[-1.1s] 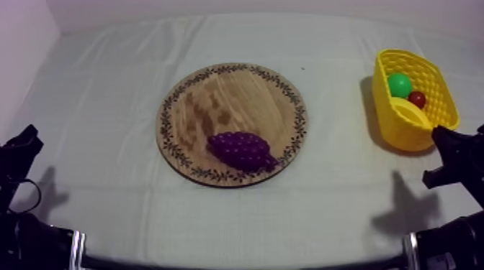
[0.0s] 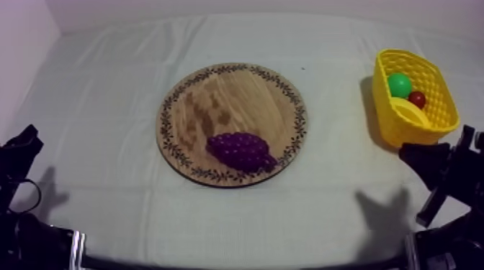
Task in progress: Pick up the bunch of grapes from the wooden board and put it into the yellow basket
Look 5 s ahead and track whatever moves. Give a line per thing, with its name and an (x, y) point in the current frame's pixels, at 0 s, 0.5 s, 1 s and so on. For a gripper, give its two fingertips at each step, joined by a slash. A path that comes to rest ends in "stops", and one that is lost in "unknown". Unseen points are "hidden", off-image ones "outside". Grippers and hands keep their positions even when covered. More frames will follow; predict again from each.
purple bunch of grapes: (241, 152) (241, 152) (241, 152) (241, 152) (241, 152) (241, 152) (241, 152) (241, 152) (236, 131) (230, 110) (231, 80)
robot's right gripper: (406, 149)/(406, 149) (384, 101)/(384, 100) (297, 31)/(297, 31) (247, 44)/(247, 44) (238, 65)/(247, 17) (238, 100)/(253, 45) (250, 143)/(263, 94) (249, 164)/(262, 118) (246, 167)/(260, 127) (248, 156)/(259, 125) (232, 88)/(247, 54)

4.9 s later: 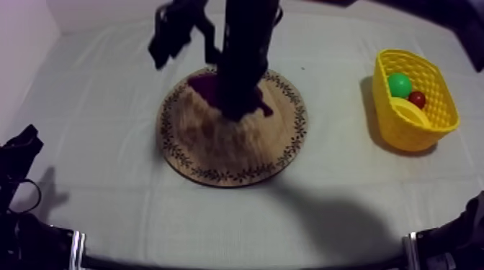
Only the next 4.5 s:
purple bunch of grapes: (226, 93) (248, 29) (346, 21) (406, 52) (414, 87) (408, 115) stops
robot's right gripper: (235, 107)/(249, 73) (260, 54)/(279, 23) (348, 43)/(372, 28) (403, 59)/(430, 54) (402, 88)/(433, 82) (402, 73)/(436, 67) (417, 64)/(428, 61) (439, 65)/(440, 65) (443, 111)/(444, 111) (445, 136)/(446, 136)

